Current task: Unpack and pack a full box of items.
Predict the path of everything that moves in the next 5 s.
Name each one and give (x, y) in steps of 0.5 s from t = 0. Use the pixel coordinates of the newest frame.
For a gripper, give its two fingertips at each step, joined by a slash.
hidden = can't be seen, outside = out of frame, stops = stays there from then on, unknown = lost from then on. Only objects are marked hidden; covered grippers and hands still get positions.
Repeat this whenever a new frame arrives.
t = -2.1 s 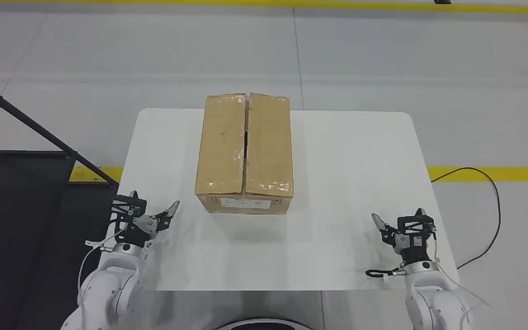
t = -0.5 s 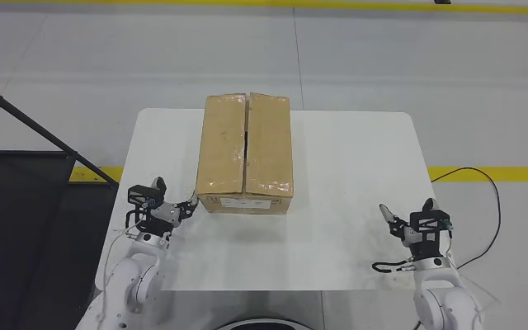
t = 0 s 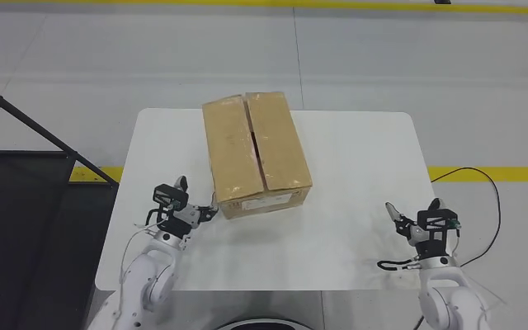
brown cardboard box: (256, 155) (262, 156) (263, 157) (264, 156) (266, 155) (268, 153) (273, 154) stops
robot's left gripper: (178, 176)/(225, 194) (206, 179)/(249, 206) (202, 183)/(243, 214) (209, 182)/(251, 211) (227, 184)/(266, 216) (240, 186)/(278, 221) (257, 189)/(289, 231) (194, 177)/(228, 219) (128, 147)/(169, 170) (125, 148)/(166, 169) (117, 149)/(158, 165)
robot's right gripper: (383, 204)/(438, 200) (389, 203)/(444, 200) (391, 202)/(446, 200) (392, 203)/(446, 200) (391, 202)/(446, 199) (392, 201)/(447, 198) (395, 201)/(450, 200) (392, 195)/(448, 191) (387, 176)/(441, 173) (356, 174)/(404, 164) (338, 160)/(377, 149)

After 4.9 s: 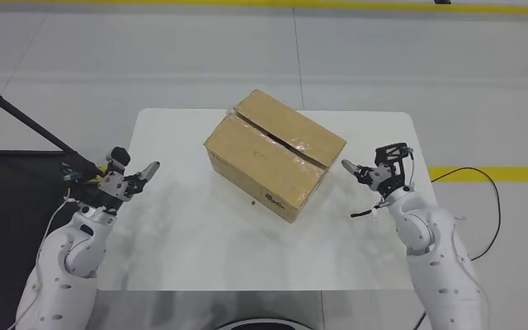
brown cardboard box: (273, 154) (271, 153) (270, 152) (270, 152) (275, 154) (281, 157) (286, 159) (290, 162) stops
robot's left gripper: (117, 148)/(158, 164) (116, 152)/(157, 166) (127, 143)/(169, 156) (163, 120)/(205, 139) (186, 122)/(222, 147) (199, 136)/(230, 168) (208, 147)/(238, 181) (206, 150)/(237, 183) (187, 131)/(227, 156) (197, 122)/(235, 149) (193, 118)/(235, 141)
robot's right gripper: (340, 162)/(381, 151) (327, 153)/(366, 142) (331, 148)/(370, 137) (358, 167)/(392, 150) (358, 166)/(392, 150) (358, 166)/(392, 150) (358, 166)/(392, 150) (358, 166)/(392, 150) (361, 167)/(394, 152) (370, 167)/(404, 153) (366, 163)/(400, 150)

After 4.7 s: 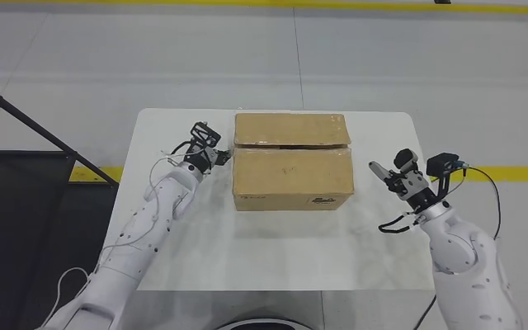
robot's left gripper: (200, 121)/(238, 148) (184, 115)/(229, 137) (165, 120)/(213, 139) (149, 134)/(198, 152) (130, 145)/(181, 161) (114, 158)/(166, 172) (96, 158)/(151, 168) (105, 164)/(157, 177) (123, 165)/(174, 183) (162, 144)/(201, 172) (133, 134)/(180, 154)
robot's right gripper: (368, 165)/(402, 151) (366, 163)/(399, 149) (362, 163)/(395, 149) (357, 163)/(390, 148) (354, 165)/(387, 148) (352, 168)/(385, 150) (351, 170)/(383, 152) (351, 170)/(383, 152) (348, 167)/(381, 149) (354, 169)/(387, 153) (356, 168)/(388, 152)

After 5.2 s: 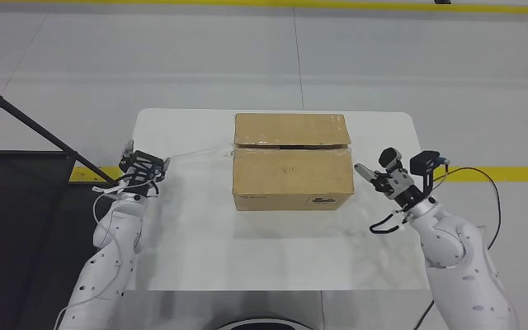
robot's left gripper: (121, 139)/(171, 158) (109, 151)/(160, 164) (122, 159)/(170, 174) (147, 136)/(189, 160) (126, 121)/(173, 140) (94, 143)/(150, 150) (97, 162)/(152, 166) (129, 170)/(176, 184) (132, 174)/(184, 195) (106, 170)/(172, 195) (94, 163)/(159, 186)
robot's right gripper: (354, 167)/(386, 150) (352, 167)/(384, 150) (351, 169)/(383, 152) (356, 172)/(388, 155) (359, 171)/(392, 155) (353, 169)/(386, 152) (352, 172)/(384, 154) (354, 174)/(386, 156) (355, 166)/(391, 147) (351, 168)/(384, 146) (364, 156)/(365, 151)

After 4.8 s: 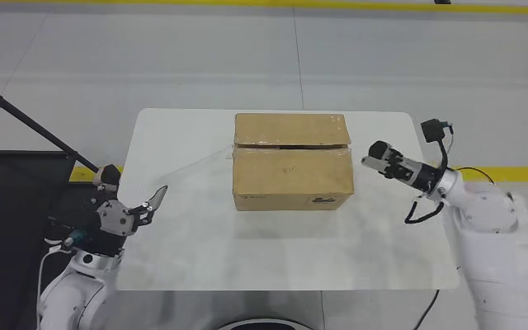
brown cardboard box: (292, 163) (292, 163) (292, 163) (293, 164) (292, 173) (292, 173) (292, 173) (292, 173) (292, 173) (292, 168) (292, 161)
robot's left gripper: (100, 165)/(167, 189) (89, 163)/(154, 184) (88, 164)/(153, 184) (116, 159)/(178, 186) (180, 161)/(227, 199) (198, 165)/(240, 202) stops
robot's right gripper: (363, 161)/(371, 148) (354, 151)/(355, 151) (359, 147)/(346, 151) (372, 163)/(343, 166) (338, 213)/(329, 203) (374, 180)/(340, 177) (366, 150)/(336, 164) (342, 127)/(328, 161) (342, 112)/(326, 147) (353, 69)/(330, 106) (333, 59)/(329, 92)

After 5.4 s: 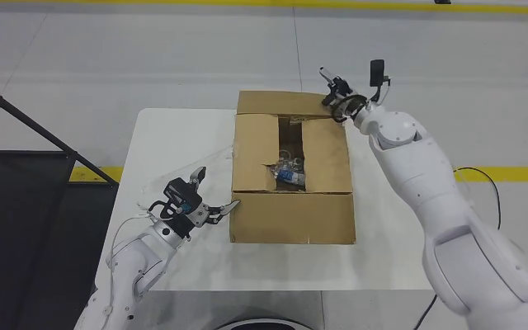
brown cardboard box: (292, 166) (292, 162) (292, 161) (292, 161) (292, 161) (290, 161) (284, 160) stops
robot's left gripper: (198, 164)/(240, 202) (195, 162)/(238, 199) (143, 155)/(197, 178) (139, 160)/(192, 184) (141, 163)/(194, 189) (96, 172)/(151, 186) (73, 181)/(129, 190) (79, 179)/(134, 190) (57, 164)/(125, 182) (109, 121)/(178, 163) (241, 109)/(286, 164)
robot's right gripper: (322, 67)/(327, 99) (324, 64)/(324, 96) (288, 102)/(292, 132) (270, 117)/(278, 147) (260, 104)/(261, 135) (217, 106)/(229, 133) (195, 119)/(218, 142) (196, 122)/(220, 145) (207, 124)/(223, 135) (311, 142)/(300, 137) (402, 162)/(378, 154)

